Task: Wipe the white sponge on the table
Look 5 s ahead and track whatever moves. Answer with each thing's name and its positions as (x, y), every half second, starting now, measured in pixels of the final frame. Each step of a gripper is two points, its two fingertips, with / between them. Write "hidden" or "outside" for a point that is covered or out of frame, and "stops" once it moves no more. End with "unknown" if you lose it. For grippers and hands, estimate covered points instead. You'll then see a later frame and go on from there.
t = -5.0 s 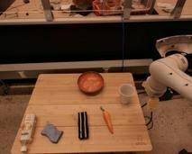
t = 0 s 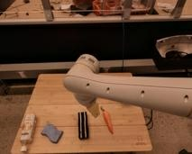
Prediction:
robot's right gripper: (97, 114)/(79, 96) (90, 117)/(70, 100) (84, 119)/(63, 103) (79, 120)/(57, 106) (74, 120)/(51, 108) (70, 119)/(46, 110) (68, 119)/(44, 111) (65, 120)/(40, 115) (64, 121)/(39, 118) (64, 124)/(40, 120) (66, 126)/(42, 123)

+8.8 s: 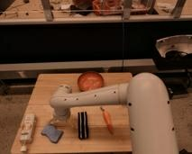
blue sponge: (52, 133) (52, 133) (52, 133) (53, 134) (53, 134) (54, 134) (54, 134) (54, 134) (53, 134) (53, 133) (56, 126)
robot's right gripper: (72, 126)/(51, 123) (66, 122)/(43, 126) (60, 122)/(37, 132) (58, 125)/(36, 138) (57, 129)/(42, 138) (59, 129)/(42, 139) (61, 125)/(46, 133) (61, 123)/(47, 131) (60, 124)/(46, 131) (61, 124)/(48, 129) (63, 118)/(50, 123)

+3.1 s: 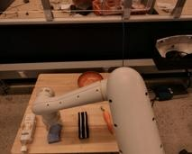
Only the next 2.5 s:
blue sponge: (55, 134) (54, 134) (53, 134) (53, 132) (56, 124) (59, 116)
robot's right gripper: (63, 123)/(48, 131) (61, 124)/(46, 131) (59, 125)/(47, 130) (61, 123)/(48, 129) (64, 115)/(52, 120) (68, 109)/(56, 112)

